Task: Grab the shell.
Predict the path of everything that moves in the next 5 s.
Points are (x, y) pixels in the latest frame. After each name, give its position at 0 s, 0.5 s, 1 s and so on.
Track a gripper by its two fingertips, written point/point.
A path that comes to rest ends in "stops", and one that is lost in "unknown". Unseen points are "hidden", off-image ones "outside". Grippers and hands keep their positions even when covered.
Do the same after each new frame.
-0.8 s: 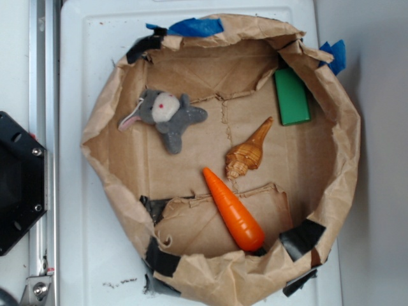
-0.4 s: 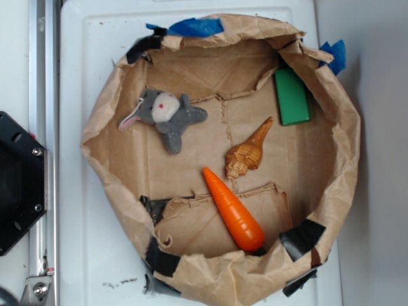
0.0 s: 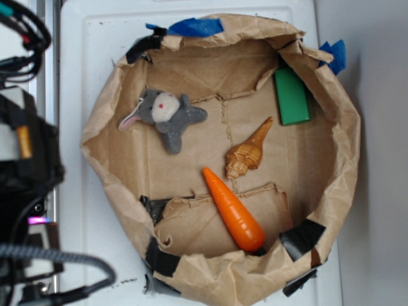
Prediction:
black robot gripper: outside (48, 188)/(57, 245) (104, 163)/(108, 225) (167, 137)/(167, 204) (204, 118)/(198, 185) (224, 99)/(214, 166) (241, 102)/(233, 163) (249, 110)/(247, 165) (248, 119)/(253, 170) (244, 127)/(253, 174) (242, 135)/(252, 175)

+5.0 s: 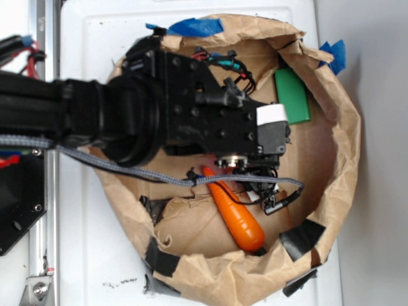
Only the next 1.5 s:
black robot gripper: (242, 135)/(252, 175) (242, 142)/(247, 169) (238, 134)/(236, 162) (235, 128)/(228, 157)

